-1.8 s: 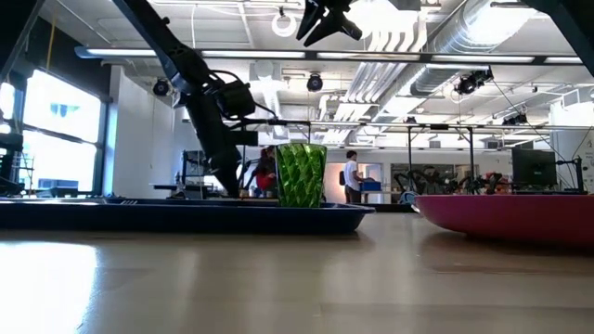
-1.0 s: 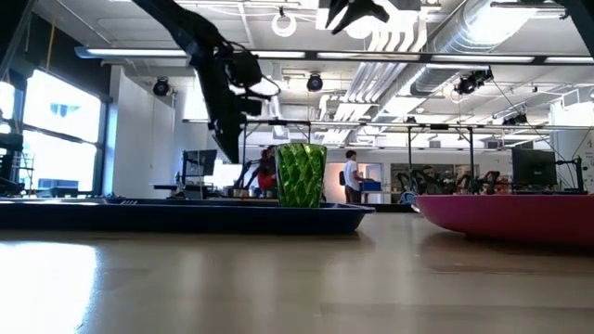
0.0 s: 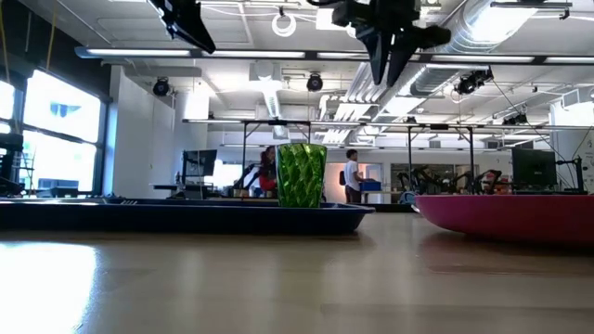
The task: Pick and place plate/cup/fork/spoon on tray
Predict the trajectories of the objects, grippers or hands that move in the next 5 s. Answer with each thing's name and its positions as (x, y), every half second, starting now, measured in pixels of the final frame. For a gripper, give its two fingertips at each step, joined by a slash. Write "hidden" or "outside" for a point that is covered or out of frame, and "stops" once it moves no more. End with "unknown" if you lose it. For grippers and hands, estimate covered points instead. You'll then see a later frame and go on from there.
dark blue tray: (173, 216) (173, 216) (173, 216) (173, 216) (173, 216) (173, 216) (175, 216) (187, 216) (218, 214) (250, 213) (276, 211)
green textured cup: (301, 180) (301, 180) (301, 180) (301, 180) (301, 180) (301, 180) (302, 180) (307, 180) (326, 180) (346, 181) (360, 181)
robot's right gripper: (378, 86)/(388, 88) (368, 126)/(379, 131) (355, 140)/(368, 149) (333, 113)/(348, 125) (338, 172)/(355, 180) (345, 204)/(363, 209) (345, 215)/(357, 218) (353, 216)/(359, 217) (364, 216)/(370, 217) (384, 217)/(389, 218) (406, 209)/(411, 209)

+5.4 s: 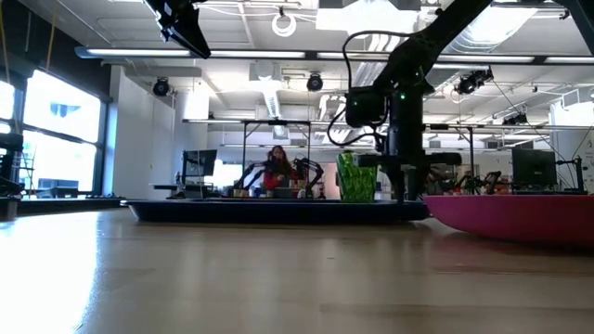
pink plate: (538, 218) (538, 218) (538, 218) (538, 218) (538, 218) (538, 218) (538, 218) (539, 218) (540, 218) (538, 212) (532, 196)
robot's right gripper: (402, 209)/(407, 209) (398, 210)/(406, 210) (403, 210)/(412, 209) (396, 198)/(409, 198) (392, 160)/(406, 159) (366, 89)/(381, 93) (408, 44)/(430, 53) (444, 68)/(473, 75) (465, 174)/(492, 167) (479, 229)/(499, 216) (512, 254)/(523, 245)

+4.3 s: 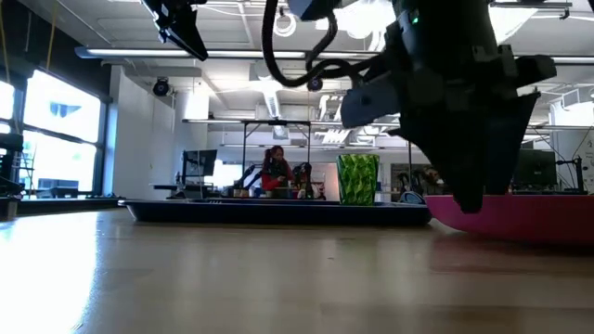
pink plate: (540, 218) (534, 203) (528, 187) (522, 172) (455, 127) (361, 102) (302, 118) (285, 150) (288, 172) (293, 177) (298, 180)
robot's left gripper: (205, 61)/(207, 59) (205, 61)/(207, 59) (205, 61)/(207, 59) (205, 61)/(206, 59) (198, 65)/(199, 63) (179, 73)/(181, 71) stops
robot's right gripper: (473, 213)/(497, 200) (512, 255)/(529, 241) (524, 245)/(525, 244) (458, 167)/(458, 167) (383, 97)/(383, 97) (308, 54)/(308, 54) (291, 79)/(291, 79) (300, 149)/(300, 149) (298, 170)/(298, 170) (300, 176)/(300, 176) (302, 178)/(302, 178)

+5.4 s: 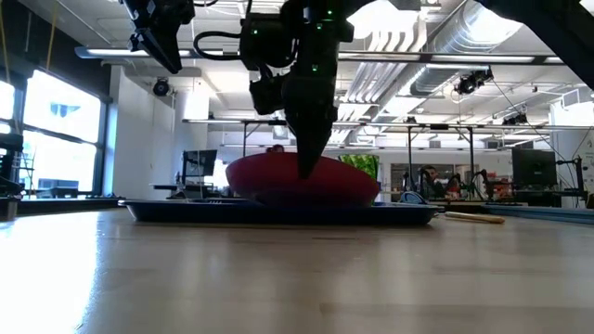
pink plate: (303, 181) (303, 182) (301, 200) stops
robot's left gripper: (176, 74)/(179, 71) (176, 74)/(179, 71) (176, 74)/(179, 71) (176, 74)/(179, 71) (170, 76)/(172, 73) (172, 75)/(174, 73) (172, 75)/(174, 73) (177, 74)/(180, 72) (183, 79)/(186, 76) (185, 86)/(188, 83) (185, 86)/(188, 83)
robot's right gripper: (304, 179)/(304, 179) (303, 180)/(304, 180) (298, 184)/(300, 184) (291, 172)/(294, 173) (337, 154)/(339, 154) (348, 131)/(352, 130) (317, 94)/(322, 96) (328, 133)/(332, 135) (338, 163)/(343, 164) (343, 164)/(348, 165) (341, 159)/(346, 160)

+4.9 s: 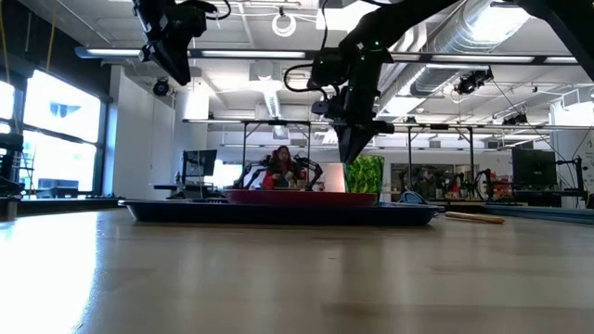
spoon with wooden handle: (466, 216) (466, 216) (466, 216) (466, 216) (466, 216) (466, 216) (466, 216) (466, 216) (467, 215) (470, 204) (456, 165)
robot's right gripper: (342, 163)/(347, 164) (328, 125)/(333, 126) (365, 139)/(370, 140) (426, 164)/(431, 164) (450, 164)/(456, 165) (456, 177)/(467, 178) (462, 202)/(475, 203) (462, 223)/(473, 221) (466, 225)/(469, 225) (466, 210)/(469, 210) (456, 174)/(459, 175)

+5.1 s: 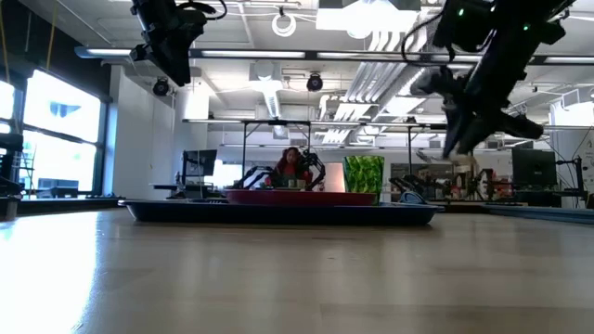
spoon with wooden handle: (453, 158) (408, 99) (367, 62) (355, 83) (378, 141) (400, 199) (414, 235) (415, 237) stops
robot's right gripper: (446, 161)/(449, 163) (398, 91)/(400, 93) (365, 57)/(367, 59) (338, 72)/(343, 75) (360, 132)/(367, 134) (392, 206)/(400, 207) (407, 243)/(415, 243) (408, 245)/(425, 247) (401, 246)/(433, 248) (393, 215)/(425, 219) (378, 113)/(400, 119)

